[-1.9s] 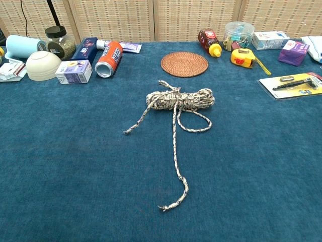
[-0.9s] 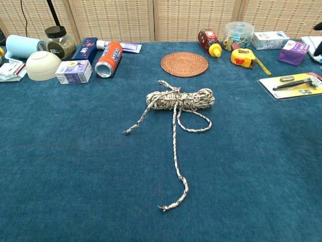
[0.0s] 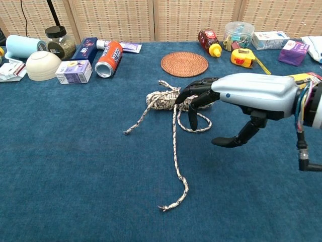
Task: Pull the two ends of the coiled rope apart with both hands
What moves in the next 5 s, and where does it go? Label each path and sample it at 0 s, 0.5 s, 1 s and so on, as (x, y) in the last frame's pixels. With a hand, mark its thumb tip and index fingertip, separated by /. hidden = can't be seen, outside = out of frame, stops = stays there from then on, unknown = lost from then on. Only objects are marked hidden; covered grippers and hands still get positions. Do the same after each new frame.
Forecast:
right robot hand: (213, 142)/(194, 129) (190, 163)/(172, 154) (183, 166)/(169, 159) (181, 171)/(171, 164) (181, 174)/(173, 168) (181, 174)/(176, 171) (181, 174)/(178, 171) (182, 173)/(179, 170) (188, 164)/(185, 160) (198, 152)/(196, 148) (207, 142)/(205, 138)

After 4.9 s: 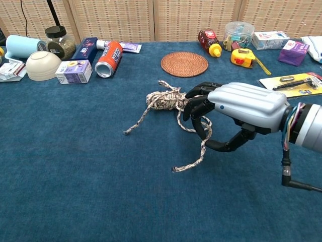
left robot hand: outside outside (77, 87)/(90, 72) (99, 100)/(109, 88) (119, 114)/(127, 102) (129, 119)/(136, 108) (136, 123)/(142, 113) (138, 124)/(143, 116) (138, 125)/(142, 119) (139, 127)/(142, 122) (139, 128)/(142, 123)
right robot hand: (206, 143)/(204, 139) (212, 141)/(209, 136) (217, 140)/(214, 136) (220, 140)/(218, 135) (224, 140)/(222, 136) (228, 141)/(225, 136) (230, 141)/(227, 137) stops

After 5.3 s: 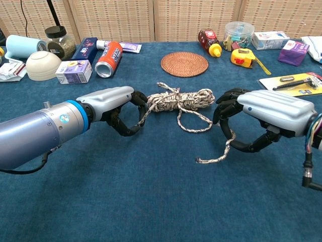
coiled beige rope: (183, 105) (183, 105) (182, 105) (182, 104) (182, 104) (181, 103) (175, 108) (163, 112) (152, 114) (145, 112) (140, 111)
left robot hand: (139, 128)/(142, 124) (138, 126)/(140, 123) (135, 124)/(138, 122) (131, 121)/(133, 118) (127, 118)/(129, 115) (116, 105)/(118, 103) (95, 92)/(97, 89) (82, 79)/(84, 76) (68, 65)/(71, 61) (53, 56)/(57, 53) (45, 52)/(49, 50)
right robot hand: (231, 143)/(229, 138) (231, 143)/(228, 138) (231, 143)/(228, 138) (230, 143)/(227, 138) (229, 143)/(226, 138) (230, 137)/(228, 132) (235, 129)/(233, 124) (242, 120)/(240, 116) (262, 102)/(259, 97) (280, 90)/(278, 85) (299, 80)/(297, 75)

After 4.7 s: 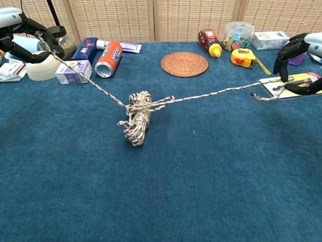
coiled beige rope: (142, 111) (138, 110) (142, 110) (145, 111) (146, 112) (146, 112) (149, 114) stops
left robot hand: (49, 53)/(53, 51) (41, 51)/(45, 48) (40, 51)/(44, 48) (35, 48)/(39, 45) (24, 43)/(28, 40) (11, 38)/(15, 35) outside outside outside (15, 7)/(18, 3) (74, 13)/(80, 9)
right robot hand: (286, 86)/(285, 81) (310, 75)/(308, 70) (319, 69)/(319, 64) outside outside outside outside outside outside (313, 52)/(312, 47) (271, 65)/(267, 59)

